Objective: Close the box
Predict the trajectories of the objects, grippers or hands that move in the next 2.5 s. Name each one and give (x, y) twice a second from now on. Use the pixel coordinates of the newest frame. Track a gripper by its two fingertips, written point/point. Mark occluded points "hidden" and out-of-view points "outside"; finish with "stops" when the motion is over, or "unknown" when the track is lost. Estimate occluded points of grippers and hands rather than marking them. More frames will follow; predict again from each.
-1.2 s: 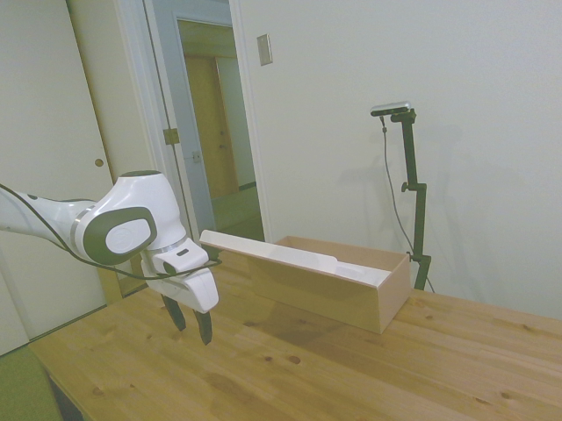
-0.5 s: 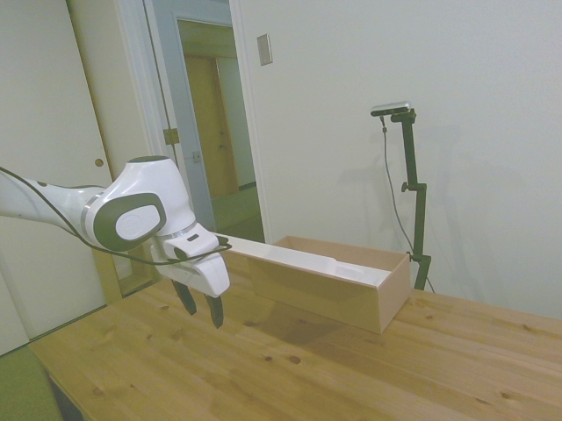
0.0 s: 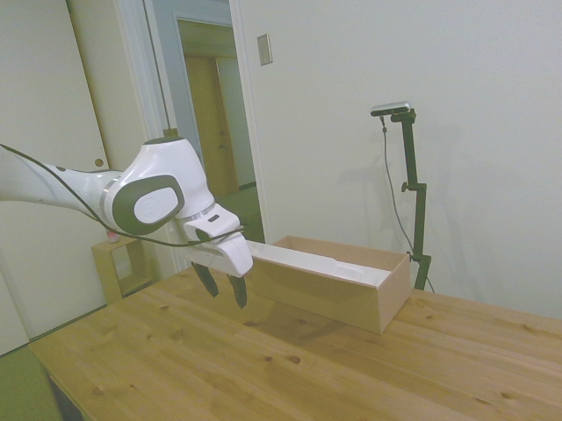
brown cardboard box with hinged lid: (321, 277) (319, 276) (318, 272) (318, 266) (320, 261) (328, 270)
gripper: (243, 304)/(218, 294) (262, 281)/(236, 272) (276, 257)/(250, 250) (293, 234)/(265, 229) (308, 221)/(280, 217) (315, 215)/(289, 213)

